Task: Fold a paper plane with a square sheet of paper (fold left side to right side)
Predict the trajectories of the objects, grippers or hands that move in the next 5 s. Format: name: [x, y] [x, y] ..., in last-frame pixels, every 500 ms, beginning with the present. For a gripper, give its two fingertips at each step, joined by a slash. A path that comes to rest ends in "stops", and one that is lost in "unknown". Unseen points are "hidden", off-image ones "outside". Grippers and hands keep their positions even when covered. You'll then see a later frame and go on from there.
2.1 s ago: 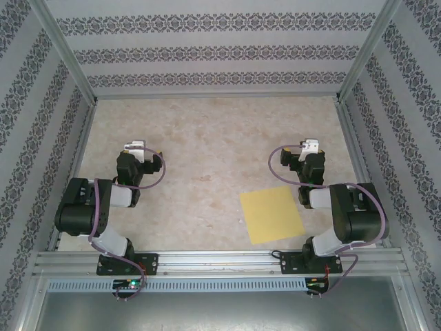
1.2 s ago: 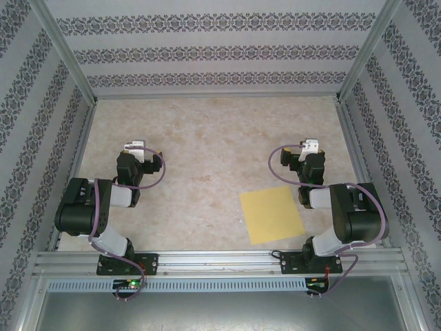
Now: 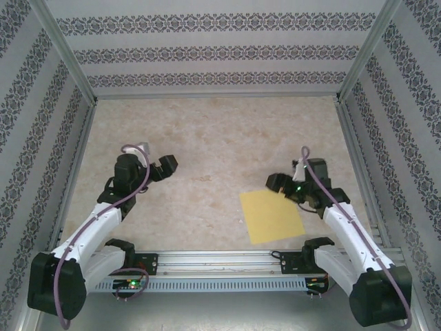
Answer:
yellow square paper sheet: [272, 214] [267, 210] [250, 194] [234, 178] [232, 177] [230, 176] [228, 175] [228, 174] [228, 174] [233, 161] [235, 149]
robot's left gripper: [156, 164]/[174, 159] [171, 174]/[189, 168] [166, 171]/[185, 165] [166, 170]/[185, 164] [193, 181]/[202, 178] [209, 185]/[213, 184] [210, 186]/[213, 184] [210, 186]/[213, 184] [208, 182]/[216, 180] [187, 163]/[199, 160] [197, 150]/[202, 151]
robot's right gripper: [267, 182]/[281, 189] [247, 214]/[262, 218] [229, 193]/[242, 199] [209, 173]/[221, 178] [229, 154]/[247, 159] [234, 161]/[255, 162] [230, 166]/[250, 166] [226, 173]/[241, 172] [229, 175]/[236, 175] [235, 160]/[239, 161] [237, 147]/[237, 146]

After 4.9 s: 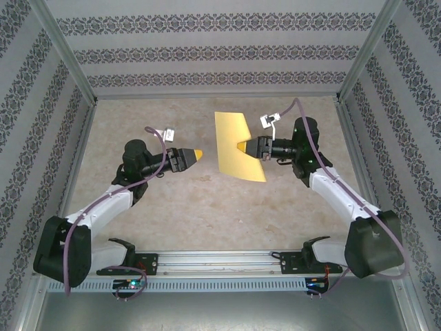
yellow square paper sheet: [238, 148] [225, 152] [226, 154] [224, 171] [221, 184] [220, 185] [226, 185] stops
robot's left gripper: [195, 152]/[201, 153] [208, 147]/[209, 149] [209, 150]/[209, 150] [208, 171]/[208, 171] [202, 180]/[202, 180] [202, 180]/[204, 179] [211, 173]/[218, 169] [221, 173]/[227, 170] [223, 175]/[224, 174] stops
robot's right gripper: [238, 146]/[238, 146] [225, 151]/[226, 150] [233, 145]/[235, 145] [241, 157]/[248, 159] [238, 181]/[238, 181] [239, 186]/[239, 186] [239, 186]/[239, 186] [239, 186]/[239, 186] [239, 186]/[239, 186] [237, 176]/[242, 178] [227, 178]/[233, 182]

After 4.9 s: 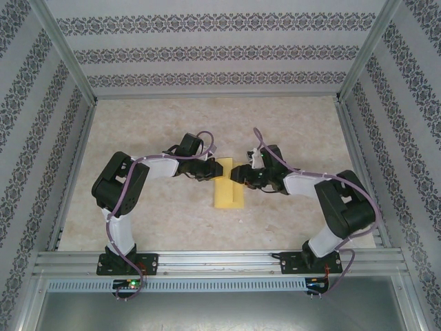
robot's left gripper: [222, 176]/[224, 175] [222, 176]/[225, 175] [213, 168]/[221, 166] [214, 185]/[224, 183] stops
robot's right gripper: [229, 177]/[236, 180] [227, 178]/[228, 179] [234, 183]/[234, 183] [238, 185]/[238, 185] [238, 185]/[239, 185] [248, 177]/[254, 180] [253, 181]/[259, 183] [253, 181]/[259, 183] [245, 186]/[251, 188] [238, 184]/[238, 184] [237, 187]/[237, 187]

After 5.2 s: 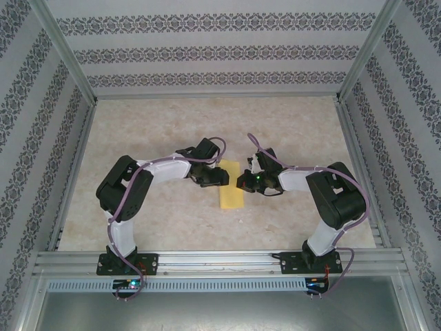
robot's left gripper: [215, 184]/[225, 183] [222, 173]/[226, 173] [224, 186]/[227, 186] [219, 189]/[221, 189] [216, 184]/[216, 184] [224, 189]/[224, 189] [224, 189]/[224, 189] [224, 189]/[224, 189] [224, 189]/[224, 189] [222, 193]/[222, 193] [221, 202]/[221, 202]
robot's right gripper: [237, 186]/[237, 186] [237, 186]/[237, 186] [237, 186]/[237, 186] [238, 186]/[238, 186] [238, 186]/[238, 186] [237, 186]/[237, 186] [238, 187]/[238, 187] [231, 175]/[231, 175] [224, 178]/[224, 178] stops

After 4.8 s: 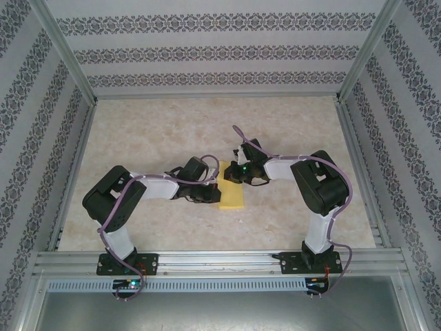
robot's left gripper: [221, 200]/[221, 200] [221, 206]/[221, 206] [220, 211]/[220, 211] [221, 198]/[221, 198] [226, 198]/[227, 198] [227, 198]/[227, 198] [227, 199]/[227, 199] [227, 198]/[227, 198] [227, 198]/[227, 198] [229, 192]/[230, 192] [227, 184]/[228, 184]
robot's right gripper: [225, 178]/[225, 178] [225, 179]/[225, 179] [225, 179]/[225, 179] [226, 178]/[226, 178] [226, 178]/[226, 178] [227, 178]/[227, 178] [229, 172]/[229, 172] [234, 191]/[234, 191] [233, 199]/[233, 199] stops

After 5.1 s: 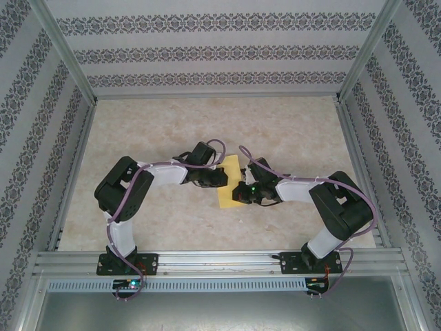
robot's left gripper: [226, 183]/[227, 183] [222, 182]/[223, 182] [221, 176]/[222, 176] [220, 164]/[221, 164] [220, 158]/[220, 157] [211, 150]/[212, 150] [222, 176]/[223, 176] [220, 182]/[221, 182] stops
robot's right gripper: [234, 198]/[234, 198] [234, 198]/[234, 198] [234, 198]/[234, 198] [235, 198]/[235, 198] [235, 198]/[235, 198] [235, 198]/[235, 198] [235, 198]/[235, 198] [235, 197]/[235, 197] [235, 190]/[238, 191] [243, 198]/[248, 200] [241, 200]/[246, 203]

